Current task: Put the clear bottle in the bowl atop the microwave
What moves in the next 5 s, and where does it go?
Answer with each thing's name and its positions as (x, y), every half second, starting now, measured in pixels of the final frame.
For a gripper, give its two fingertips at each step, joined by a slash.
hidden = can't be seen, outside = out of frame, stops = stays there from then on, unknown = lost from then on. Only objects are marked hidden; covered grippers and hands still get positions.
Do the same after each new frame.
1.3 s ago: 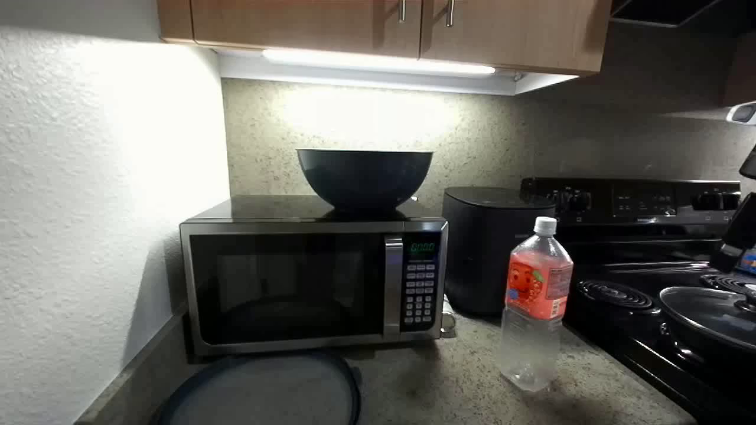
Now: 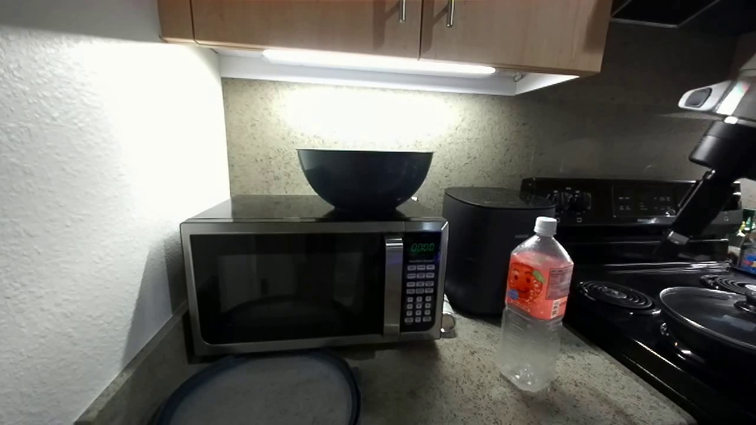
clear plastic bottle with red label: (534, 311) (534, 311) (534, 311) (534, 311) (534, 311) (534, 311) (534, 311) (532, 309) (528, 307) (518, 285) (512, 180)
gripper: (669, 242)/(660, 257) (616, 221)/(609, 240) (608, 221)/(583, 227) (599, 227)/(565, 231) (567, 217)/(530, 215) (561, 221)/(523, 218) (566, 227)/(528, 224) (559, 238)/(533, 236) (552, 235)/(537, 234) (544, 223)/(529, 221) (564, 117)/(550, 110)

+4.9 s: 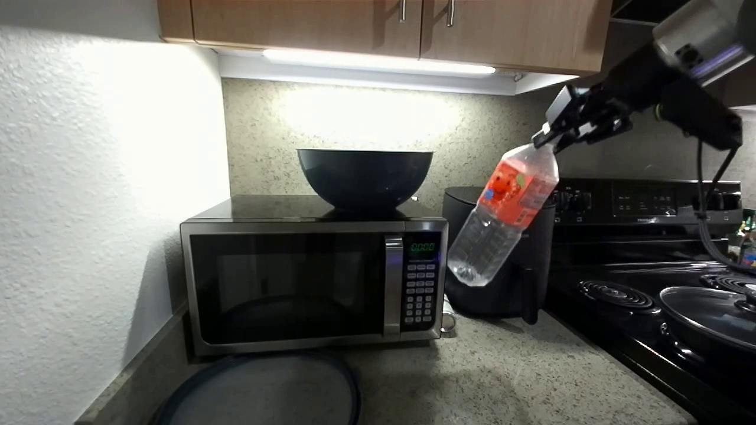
clear plastic bottle with red label: (503, 214) (534, 94) (547, 58) (508, 62) (490, 67) (478, 54) (456, 40) (441, 54) (438, 73) (425, 100) (405, 125)
gripper: (549, 150)/(535, 145) (615, 26)/(603, 12) outside outside (567, 12)/outside outside outside outside (512, 16)/(501, 0) (488, 55)/(475, 44) (474, 83)/(456, 71)

